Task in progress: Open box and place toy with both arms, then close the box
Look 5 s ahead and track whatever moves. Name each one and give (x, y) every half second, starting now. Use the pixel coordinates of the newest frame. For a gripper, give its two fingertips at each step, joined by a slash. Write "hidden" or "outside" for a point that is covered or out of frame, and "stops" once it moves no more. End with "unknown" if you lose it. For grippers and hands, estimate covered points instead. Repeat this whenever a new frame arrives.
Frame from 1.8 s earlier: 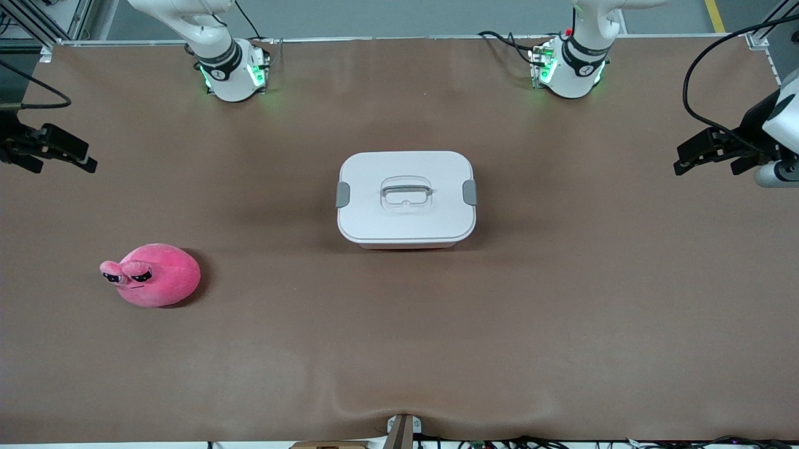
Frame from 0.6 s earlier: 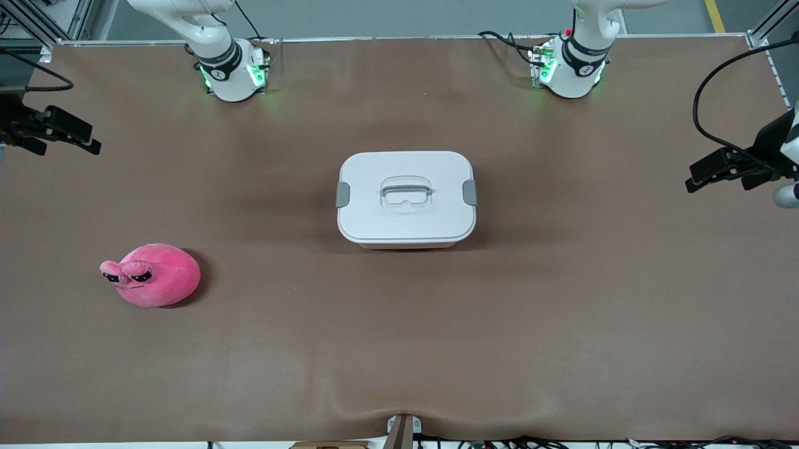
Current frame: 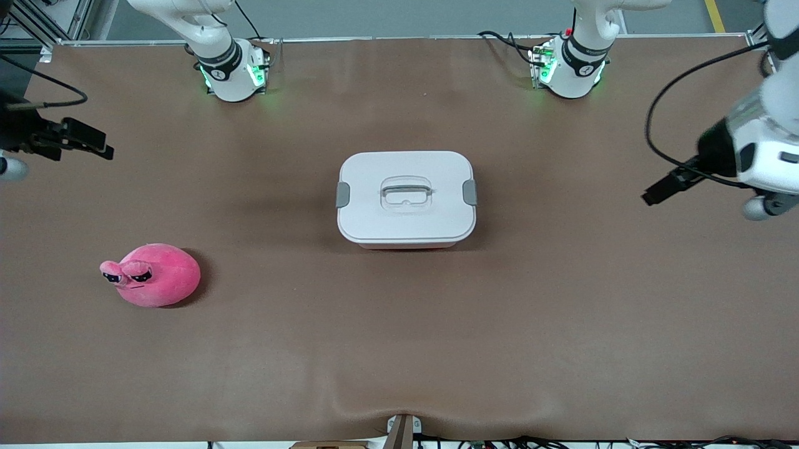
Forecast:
robot's left gripper: (647, 201)/(686, 177) (560, 194)/(591, 161) (497, 193)/(522, 158) (450, 199)/(464, 161) (428, 201)/(432, 163) (411, 202)/(410, 166) (411, 203)/(410, 168) (407, 199)/(406, 173) (405, 190)/(405, 183) (405, 188)/(405, 186) (412, 182)/(412, 179)
robot's right gripper: (62, 156)/(110, 155) (79, 170)/(125, 170) (91, 187)/(133, 188) (85, 221)/(127, 206) (96, 245)/(133, 220) (98, 267)/(126, 232) (118, 271)/(137, 234) (131, 282)/(145, 246) (139, 286)/(150, 250) (146, 280)/(152, 259) (143, 279)/(144, 272)

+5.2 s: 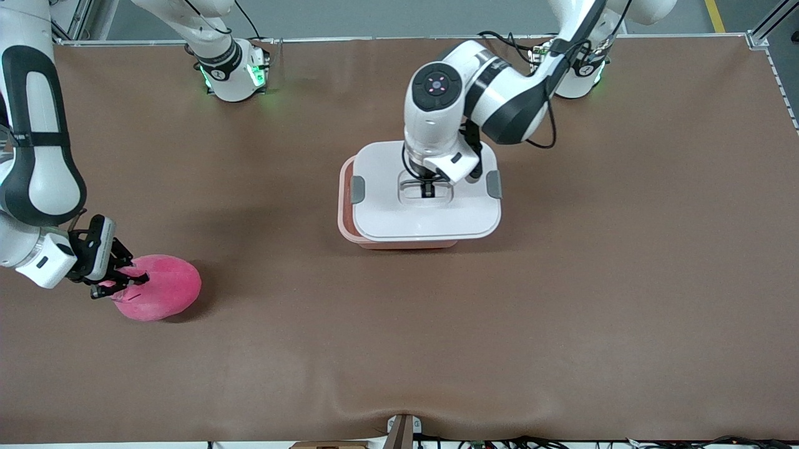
white box lid with grey handle: (427, 191) (466, 192) (508, 198) (541, 200) (584, 206) (588, 207) (588, 206) (588, 206) (587, 205) (583, 205) (564, 203)
pink plush toy: (155, 287) (169, 276) (197, 260) (235, 244) (296, 214) (334, 183) (343, 182) (347, 181) (365, 187) (404, 205) (404, 205)
robot's left gripper: (425, 186)/(425, 183) (463, 187)/(463, 185) (509, 195)/(510, 193) (541, 196)/(542, 193) (592, 203)/(594, 201) (592, 203)/(594, 201) (591, 202)/(593, 201) (591, 202)/(593, 201) (591, 202)/(593, 201) (589, 202)/(591, 200) (570, 200)/(572, 198)
robot's right gripper: (142, 282)/(143, 276) (162, 272)/(162, 267) (193, 247)/(191, 242) (233, 226)/(229, 222) (301, 185)/(295, 182) (339, 148)/(333, 146) (353, 153)/(348, 151) (366, 155)/(337, 143) (377, 146)/(339, 125) (336, 175)/(301, 148) (252, 219)/(232, 178)

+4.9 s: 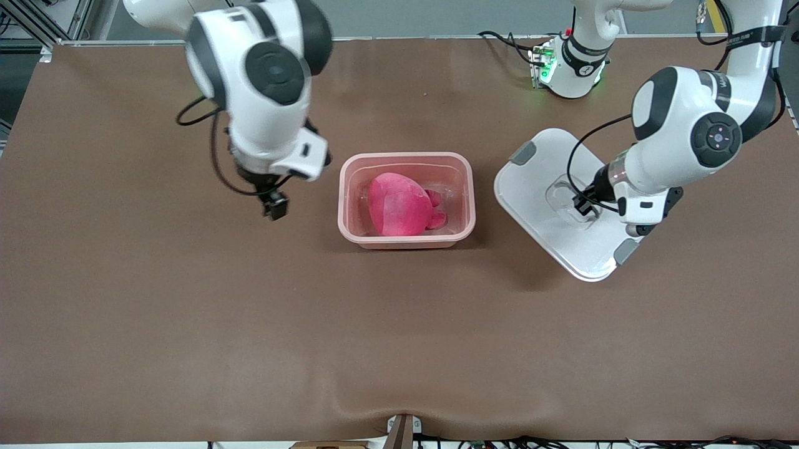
white box lid with grey handle: (573, 205) (515, 192) (468, 188) (447, 191) (426, 194) (409, 195) stops
robot's left gripper: (577, 201)/(578, 199) (521, 188)/(522, 185) (468, 185)/(468, 182) (434, 188)/(434, 185) (416, 189)/(416, 186) (406, 188)/(406, 186) stops
robot's right gripper: (268, 211)/(244, 173) (161, 241)/(166, 194) (90, 242)/(121, 201) (78, 222)/(116, 191) (86, 204)/(131, 185) (86, 185)/(128, 173) (61, 175)/(108, 162) (50, 172)/(97, 160) (50, 169)/(101, 157) (52, 160)/(104, 149) (50, 156)/(102, 146)

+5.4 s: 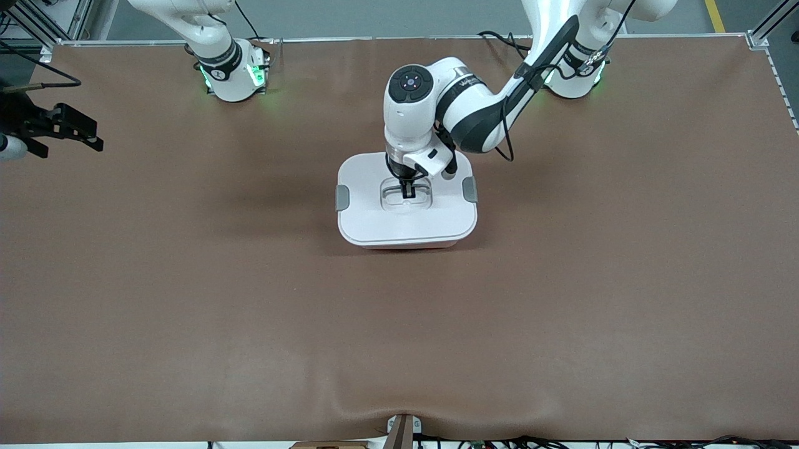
robot's left gripper: (405, 192)/(405, 189) (404, 191)/(404, 189) (405, 193)/(404, 190) (406, 197)/(405, 189) (412, 210)/(411, 179) (435, 217)/(442, 182) (484, 221)/(504, 187) (553, 237)/(583, 211) (612, 222)/(652, 202) (670, 152)/(721, 140) (696, 134)/(756, 131)

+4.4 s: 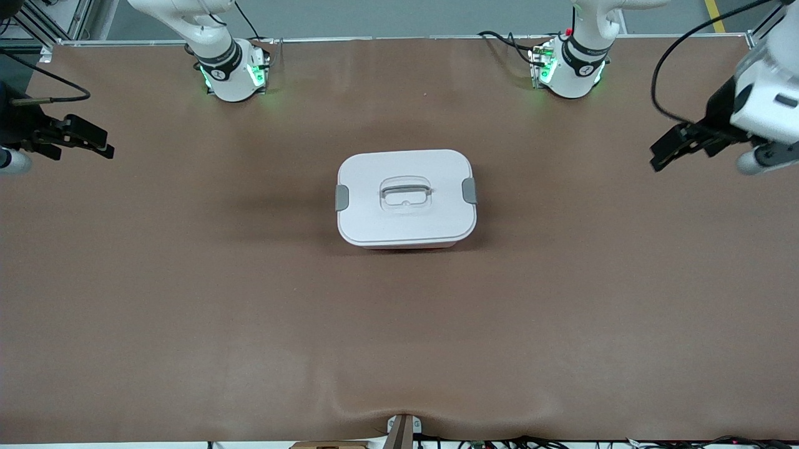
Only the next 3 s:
robot's left gripper: (655, 167)/(704, 154) (695, 128)/(753, 123) (681, 141)/(737, 142) (681, 141)/(736, 142) (681, 143)/(736, 142) (697, 147)/(751, 144) (694, 148)/(747, 145)

